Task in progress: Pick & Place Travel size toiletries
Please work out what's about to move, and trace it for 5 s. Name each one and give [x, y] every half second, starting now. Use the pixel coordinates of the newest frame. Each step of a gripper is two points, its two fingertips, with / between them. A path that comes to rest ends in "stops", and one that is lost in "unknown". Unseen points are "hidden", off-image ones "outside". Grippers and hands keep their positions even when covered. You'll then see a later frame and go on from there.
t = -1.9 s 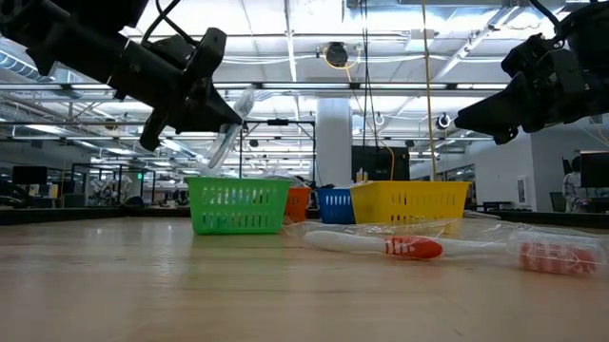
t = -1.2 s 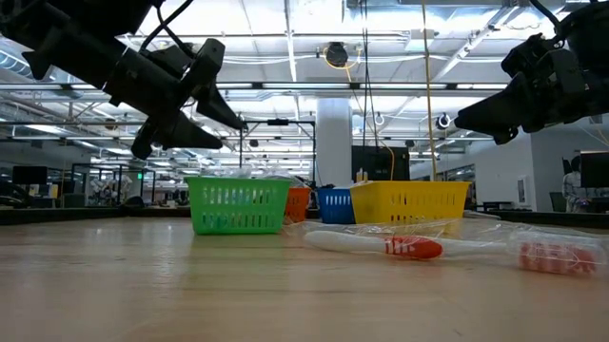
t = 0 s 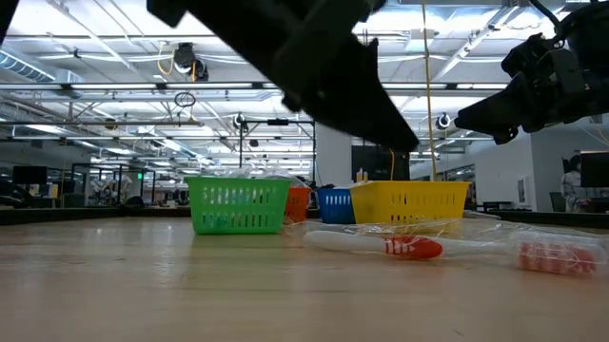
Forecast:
wrapped red and white toothbrush: [451, 247] [451, 247] [487, 250] [478, 248] [321, 72] [241, 62] [231, 143] [245, 176] [247, 181] stops
robot's left gripper: [404, 136]/[419, 138] [383, 196]/[383, 210] [387, 255]/[386, 279] [398, 248]/[398, 247] outside [218, 100]/[219, 99] [234, 141]/[237, 137] [232, 175]/[249, 154] [257, 128]/[276, 92] [249, 21]/outside [206, 14]/[204, 5]

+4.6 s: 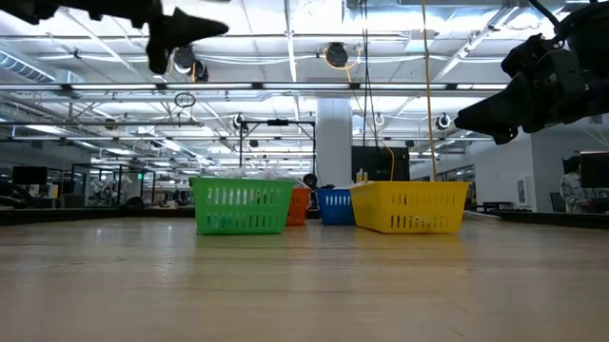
robot's left gripper: [236, 26]/outside [197, 20]/[196, 15] [190, 57]/[189, 57] [162, 61]/[162, 61] [155, 88]/[155, 87] stops

